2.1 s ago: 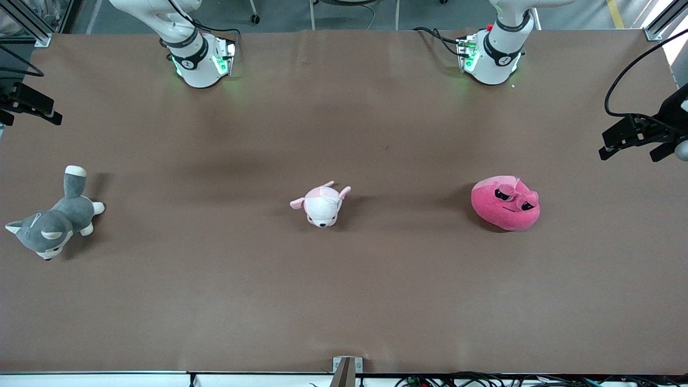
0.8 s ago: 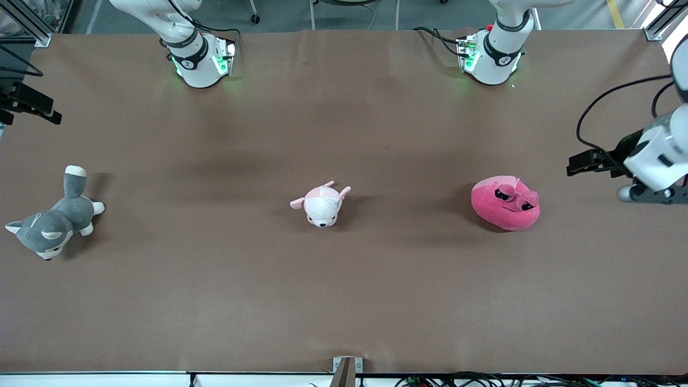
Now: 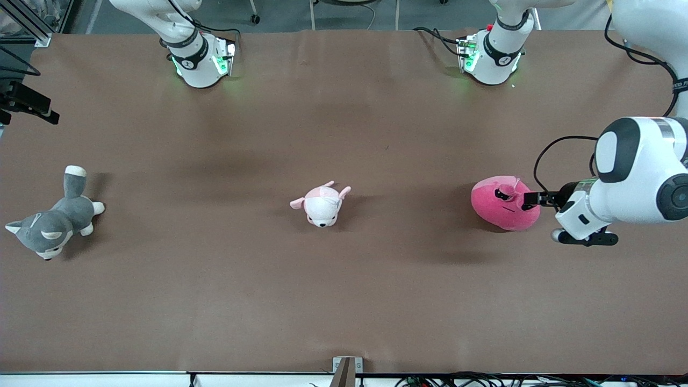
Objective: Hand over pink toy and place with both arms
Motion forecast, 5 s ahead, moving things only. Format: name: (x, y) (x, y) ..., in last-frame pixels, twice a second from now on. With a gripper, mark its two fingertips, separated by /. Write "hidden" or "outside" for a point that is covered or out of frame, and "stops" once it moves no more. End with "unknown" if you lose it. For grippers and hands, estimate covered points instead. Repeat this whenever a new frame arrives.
round bright pink plush toy: (505, 203) (505, 203) (505, 203) (504, 202) (481, 192) (448, 180) (412, 167) (327, 141) (296, 135) stops
robot's left gripper: (528, 199)/(560, 200) (520, 206)/(550, 207) (518, 206)/(538, 206) (518, 205)/(528, 205) (521, 202)/(525, 202) (514, 184)/(517, 183) (430, 154)/(433, 153) (326, 124)/(330, 123) (296, 119)/(299, 118) stops
robot's right gripper: (11, 120)/(56, 120) (9, 120)/(54, 120) (7, 120)/(52, 120) (7, 122)/(52, 122) (23, 161)/(63, 163) (45, 163)/(81, 175) (117, 150)/(141, 175) (185, 126)/(201, 159) (224, 109)/(238, 145) (243, 104)/(256, 139) (261, 112)/(269, 134)

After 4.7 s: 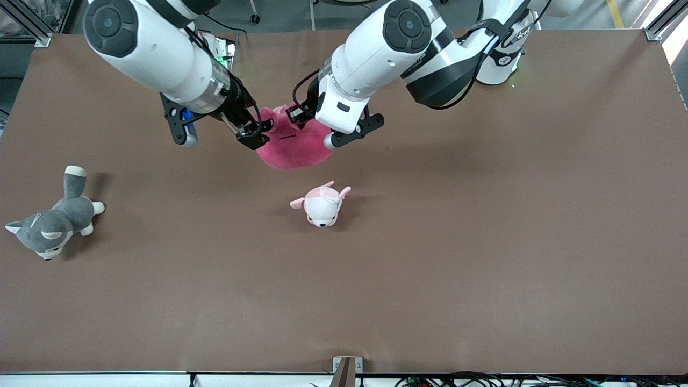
round bright pink plush toy: (295, 138) (294, 138) (294, 137) (270, 148) (226, 169) (211, 183) (207, 187) (201, 190) stops
robot's left gripper: (296, 122)/(300, 120) (296, 122)/(300, 121) (296, 123)/(300, 121) (284, 118)/(305, 110) (324, 83)/(361, 71) (435, 47)/(480, 42) (522, 79)/(567, 80) (533, 134)/(576, 132) (552, 150)/(595, 145) (600, 152)/(645, 146) (612, 150)/(658, 146)
robot's right gripper: (253, 105)/(266, 139) (263, 117)/(268, 131) (265, 122)/(266, 126) (255, 129)/(257, 132) (198, 160)/(200, 163) (188, 175)/(189, 177) (181, 180)/(184, 184) (146, 182)/(165, 199) (85, 198)/(120, 201) (55, 194)/(93, 197) (50, 190)/(90, 193)

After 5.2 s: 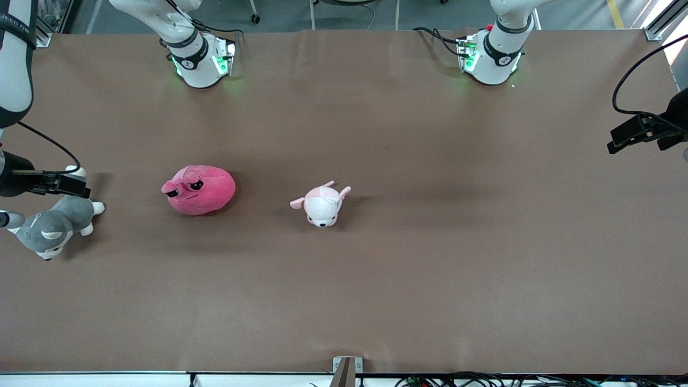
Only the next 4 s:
robot's right gripper: (46, 190)/(86, 193) (49, 176)/(89, 179) (33, 150)/(74, 153) (23, 130)/(66, 132) (16, 118)/(60, 120) (20, 119)/(64, 121) (22, 119)/(67, 119) stops

